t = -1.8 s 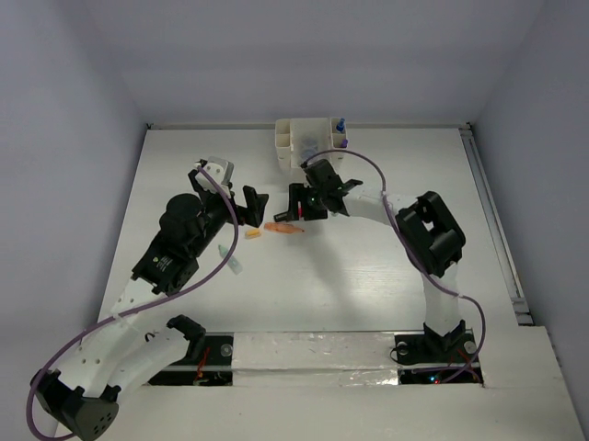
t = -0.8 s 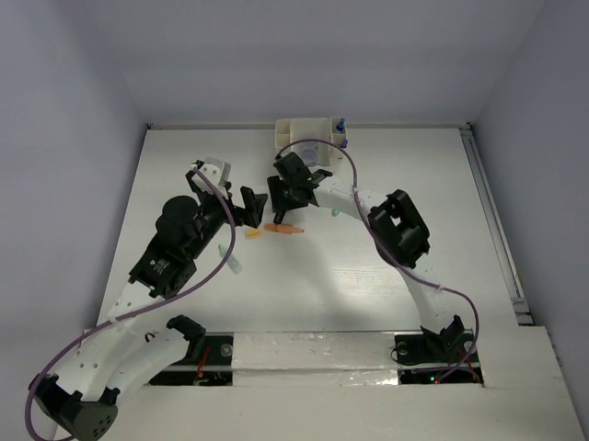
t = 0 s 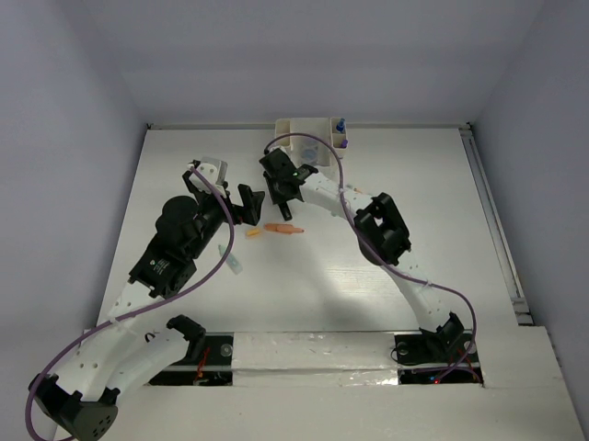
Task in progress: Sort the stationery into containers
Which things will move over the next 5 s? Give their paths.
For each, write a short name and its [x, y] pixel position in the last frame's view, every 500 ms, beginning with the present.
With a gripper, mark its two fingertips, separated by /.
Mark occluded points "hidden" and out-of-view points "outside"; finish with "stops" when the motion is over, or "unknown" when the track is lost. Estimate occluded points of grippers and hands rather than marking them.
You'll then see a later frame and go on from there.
black highlighter with pink cap: [283, 206] [273, 172] [273, 155] [271, 166] [270, 170] [270, 174] [278, 178] [291, 185] [293, 187] [311, 164] [335, 135]
robot's left gripper: [228, 182]/[263, 192] [233, 184]/[264, 191] [257, 184]/[275, 190] [267, 185]/[280, 189] [267, 184]/[275, 187] [269, 186]/[272, 187] [286, 193]/[288, 195] [295, 202]/[296, 204] [296, 203]/[297, 205] [286, 194]/[299, 214] [254, 182]/[279, 199]
robot's right gripper: [278, 198]/[284, 195] [264, 169]/[271, 168] [266, 142]/[273, 141] [262, 155]/[268, 154] [259, 161]/[265, 160] [257, 163]/[264, 161] [289, 166]/[295, 155] [295, 185]/[291, 176] [291, 184]/[289, 181] [287, 172]/[287, 171] [333, 127]/[336, 127]

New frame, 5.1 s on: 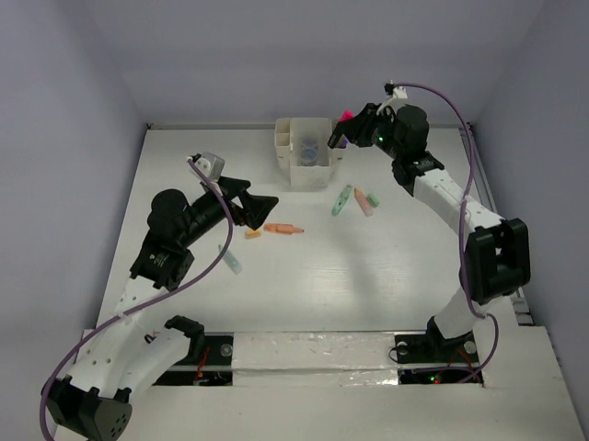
black highlighter with pink cap: [340, 130] [344, 128] [344, 131] [340, 141] stops
pale green highlighter: [230, 259] [230, 259] [230, 259] [230, 259] [230, 259] [230, 259] [230, 259] [230, 259] [230, 259] [233, 257] [246, 241]
robot's left gripper: [250, 182]/[277, 197] [244, 183]/[273, 196] [244, 183]/[273, 196] [243, 183]/[272, 195] [240, 182]/[270, 193] [239, 184]/[270, 192] [236, 188]/[268, 193] [184, 180]/[221, 172] [167, 182]/[204, 170] [162, 182]/[199, 169] [177, 178]/[213, 170]
robot's right gripper: [338, 124]/[342, 124] [347, 124]/[351, 124] [346, 122]/[351, 122] [335, 127]/[348, 127] [343, 127]/[351, 127] [348, 187]/[354, 187] [302, 220]/[310, 218] [244, 237]/[254, 229] [223, 260]/[235, 247] [225, 254]/[229, 250] [235, 236]/[240, 232]

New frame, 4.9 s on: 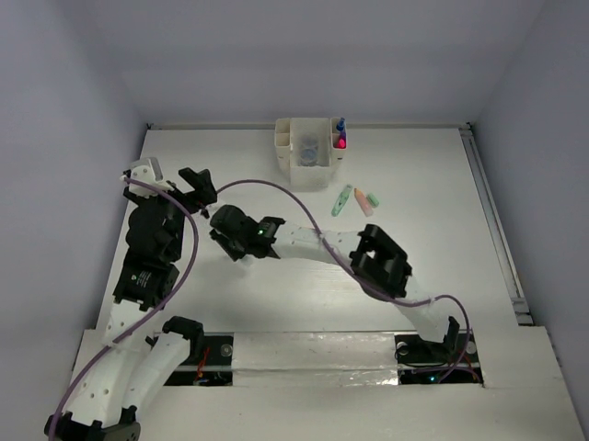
pale green highlighter: [237, 255] [281, 188] [277, 191] [273, 196] [271, 196] [277, 209] [292, 222] [296, 227] stops
robot's left gripper: [170, 180]/[206, 169] [235, 203]/[259, 203] [271, 213]/[287, 213] [279, 209]/[287, 209] [282, 207]/[284, 207] [282, 222]/[285, 223] [299, 235]/[301, 236] [301, 241]/[304, 242] stops
robot's right gripper: [230, 247]/[235, 243] [275, 175]/[281, 173] [269, 188]/[275, 186] [269, 191]/[274, 189] [270, 192]/[278, 189] [335, 171]/[337, 171] [360, 201]/[376, 205] [358, 199]/[375, 206] [357, 197]/[374, 205] [361, 178]/[377, 186] [365, 188]/[378, 194]

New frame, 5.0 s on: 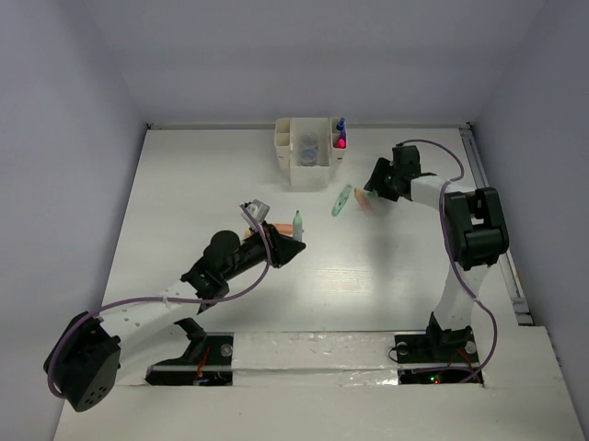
pale green highlighter: [297, 229] [295, 227] [299, 230] [305, 225] [311, 220] [317, 215] [316, 213] [316, 210] [320, 206] [323, 205] [320, 212]
green highlighter cap: [372, 192] [371, 192] [373, 188] [355, 186] [337, 183] [318, 180] [317, 184] [315, 187] [318, 186] [322, 184] [320, 191]
robot's left gripper: [302, 241]/[304, 243] [300, 240]/[303, 241] [304, 242]/[306, 244] [323, 240]/[324, 241] [328, 233]/[329, 235] [324, 228]/[325, 229] [324, 228]/[324, 229] [323, 224]/[324, 226] [324, 219]/[324, 221] [332, 214]/[332, 217] [326, 223]/[327, 225]
robot's right gripper: [365, 188]/[378, 194] [367, 191]/[372, 193] [369, 185]/[372, 187] [327, 168]/[329, 167] [320, 177]/[321, 175] [317, 183]/[317, 181] [313, 187]/[313, 185] [312, 194]/[312, 192] [312, 195]/[312, 192] [320, 191]/[320, 189] [316, 201]/[317, 198]

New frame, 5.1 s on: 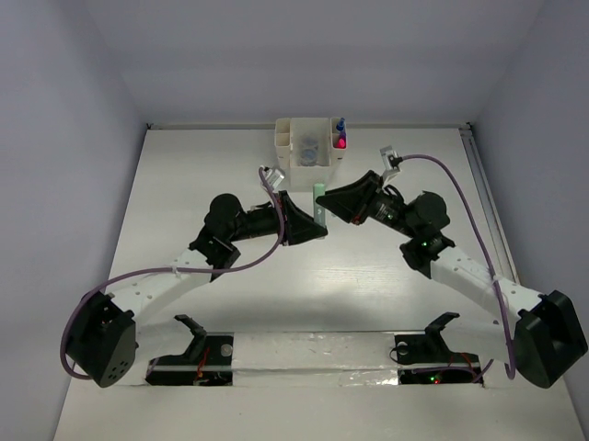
pale green highlighter: [319, 214] [315, 215] [307, 211] [295, 204] [292, 203] [290, 199] [288, 175] [284, 126] [285, 118] [283, 125] [283, 127]
green highlighter cap: [319, 192] [318, 195] [317, 195] [298, 187] [294, 186] [293, 179] [293, 153] [289, 107] hidden [281, 120] [281, 120]
robot's left gripper: [326, 224]/[327, 226] [321, 227]/[321, 229] [307, 224]/[308, 226] [298, 218]/[299, 220] [296, 218]/[297, 220] [296, 220]/[297, 222] [259, 198]/[282, 211] [223, 190]/[257, 198] stops
robot's right gripper: [315, 203]/[316, 201] [315, 209]/[316, 207] [312, 207]/[312, 204] [294, 219]/[298, 207] [290, 212]/[294, 194] [280, 196]/[281, 192] [282, 154]/[284, 152] [277, 102]/[281, 101] [282, 101]/[286, 100] [274, 107]/[291, 102] [309, 116]/[309, 116]

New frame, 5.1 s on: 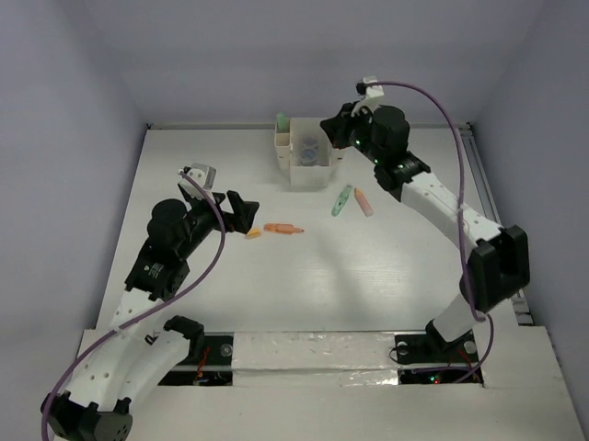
peach highlighter with yellow-orange tip: [364, 202] [364, 202] [364, 202] [364, 202] [364, 201] [364, 201] [334, 198] [279, 195] [260, 201] [253, 198] [250, 197]
robot's left gripper: [225, 194]/[258, 203] [227, 196]/[259, 207] [212, 195]/[246, 203] [215, 196]/[248, 204] [218, 197]/[251, 205] [218, 197]/[251, 204] [234, 200]/[263, 211] [242, 201]/[267, 210] [249, 205]/[264, 209] [257, 207]/[260, 208] [249, 205]/[253, 206]
robot's right gripper: [323, 122]/[323, 122] [322, 201]/[326, 200] [272, 229]/[280, 223] [359, 183]/[373, 182] [356, 195]/[372, 194] [359, 196]/[366, 195] [357, 185]/[363, 185] [264, 191]/[269, 189] [253, 190]/[258, 188] [249, 191]/[254, 189] [266, 192]/[275, 184]

